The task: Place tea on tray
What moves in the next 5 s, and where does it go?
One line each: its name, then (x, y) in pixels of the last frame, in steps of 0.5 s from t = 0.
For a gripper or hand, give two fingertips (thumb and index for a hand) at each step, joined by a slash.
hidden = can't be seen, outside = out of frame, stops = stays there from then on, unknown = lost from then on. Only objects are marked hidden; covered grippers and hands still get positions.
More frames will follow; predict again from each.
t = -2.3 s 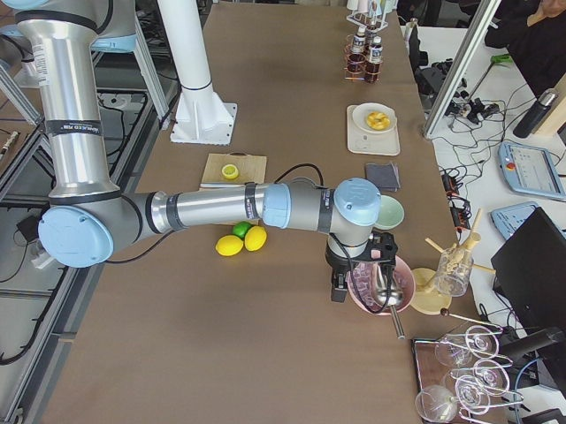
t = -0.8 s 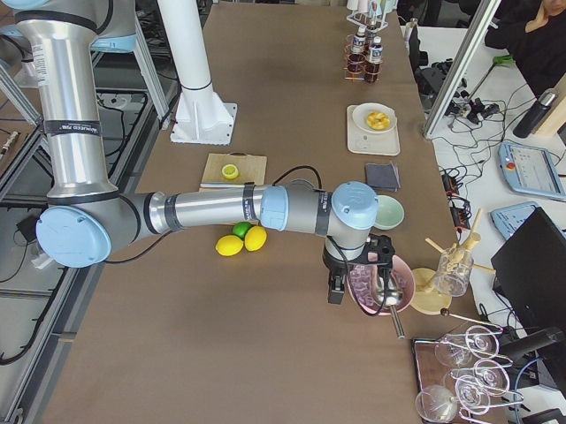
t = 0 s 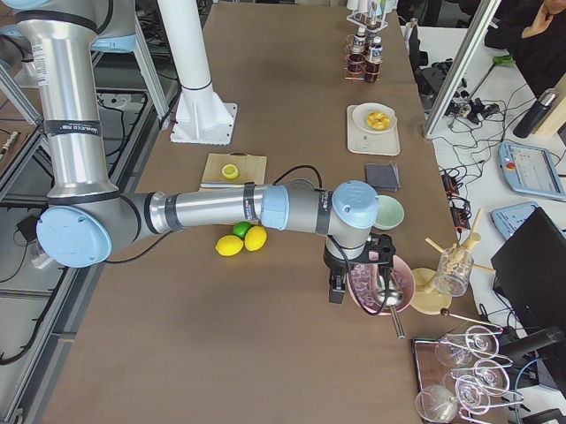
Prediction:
robot's left gripper: outside outside outside outside/(332, 5) (339, 10)/(339, 17) (347, 12)/(345, 21) (349, 12)/(346, 21) (353, 19)/(350, 28) (358, 19)/(356, 29) stops
robot's right gripper: (335, 263)/(334, 296) (335, 259)/(333, 291) (336, 256)/(334, 288) (335, 255)/(333, 288) (333, 257)/(332, 290) (332, 259)/(330, 292) (327, 263)/(324, 295) stops

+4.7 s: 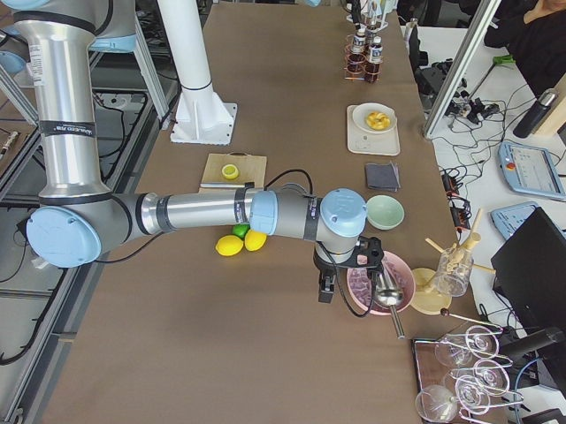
dark tea bottle with white cap: (356, 51) (356, 51) (356, 51) (356, 51) (357, 46) (358, 39) (359, 32) (354, 21) (349, 8) (324, 45) (310, 73)
person's hand: (550, 11)/(542, 1) (550, 11)/(542, 1) (549, 9)/(542, 0) (510, 40)/(502, 43) (499, 51)/(492, 56) (498, 54)/(491, 60) (496, 58)/(491, 63) stops
robot's left gripper: (360, 22)/(359, 30) (361, 24)/(360, 31) (364, 26)/(362, 33) (363, 27)/(361, 34) (362, 28)/(361, 34) (363, 28)/(362, 32) (365, 12)/(364, 15) outside outside (329, 21)/(328, 24) (311, 51)/(310, 55)
robot's right gripper: (326, 263)/(323, 295) (325, 263)/(322, 296) (324, 265)/(321, 298) (322, 267)/(319, 300) (321, 267)/(318, 300) (321, 267)/(318, 300) (321, 266)/(318, 299) (320, 267)/(317, 300) (316, 269)/(312, 302) stops

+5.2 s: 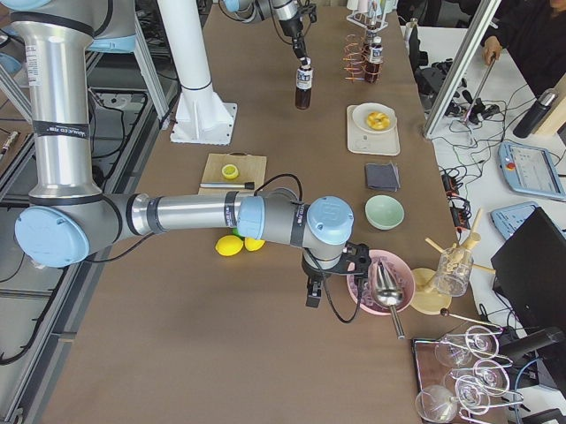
dark tea bottle with white cap: (303, 85) (299, 97) (297, 103) (296, 105) stops
person's hand: (496, 56)/(489, 64) (497, 56)/(490, 65) (498, 55)/(491, 64) (498, 54)/(491, 62) (499, 52)/(491, 61) (503, 49)/(492, 56) (508, 46)/(493, 51) (507, 46)/(496, 52) (505, 48)/(496, 51) (507, 47)/(497, 50) (509, 45)/(500, 48)
robot's left gripper: (306, 60)/(306, 64) (301, 74)/(300, 78) (297, 85)/(296, 89) (297, 85)/(296, 90) (300, 74)/(298, 85) (315, 62)/(314, 73) (328, 49)/(329, 59) (331, 20)/(334, 32) outside outside outside
robot's right gripper: (316, 266)/(312, 299) (316, 264)/(313, 296) (316, 264)/(312, 296) (315, 264)/(311, 297) (320, 262)/(316, 295) (329, 254)/(327, 287) (345, 229)/(347, 261) (353, 163)/(357, 188) (343, 113)/(347, 132) (328, 76)/(329, 92) (310, 72)/(310, 86)

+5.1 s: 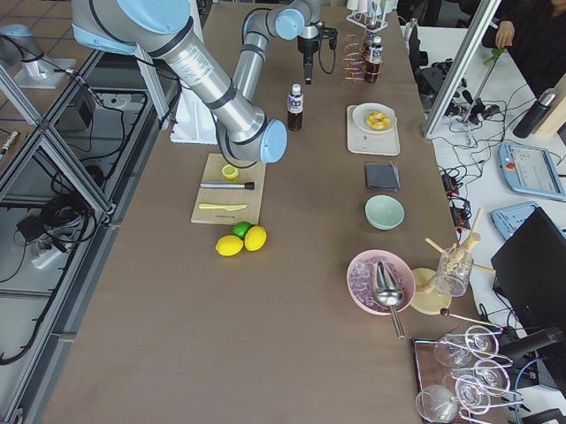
dark tea bottle with white cap: (294, 108) (294, 108) (294, 108) (295, 108) (299, 105) (302, 102) (308, 100) (328, 103) (346, 111) (365, 119) (377, 125)
robot's right gripper: (308, 71)/(308, 85) (301, 70)/(301, 84) (300, 77)/(300, 90) (301, 83)/(301, 94) (297, 84)/(298, 94) (297, 87)/(297, 92) (307, 79)/(307, 84) (333, 81)/(334, 87) (366, 89)/(367, 94) (380, 101)/(381, 106) (382, 104)/(383, 109)

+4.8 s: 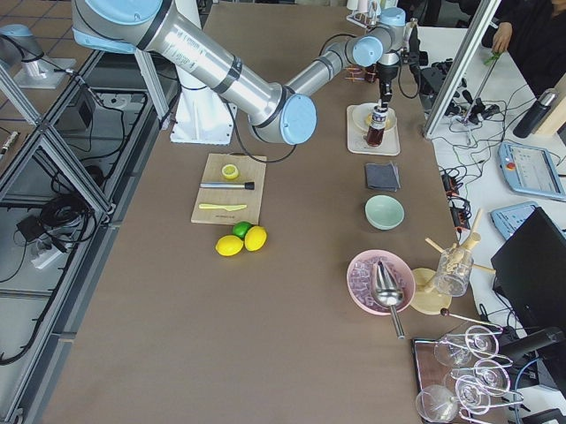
robot's right gripper: (382, 103)/(383, 108) (380, 106)/(381, 111) (380, 105)/(381, 113) (376, 81)/(379, 95) (360, 88)/(361, 102) (347, 176)/(352, 195) (329, 243)/(331, 269) (317, 257)/(317, 287) stops

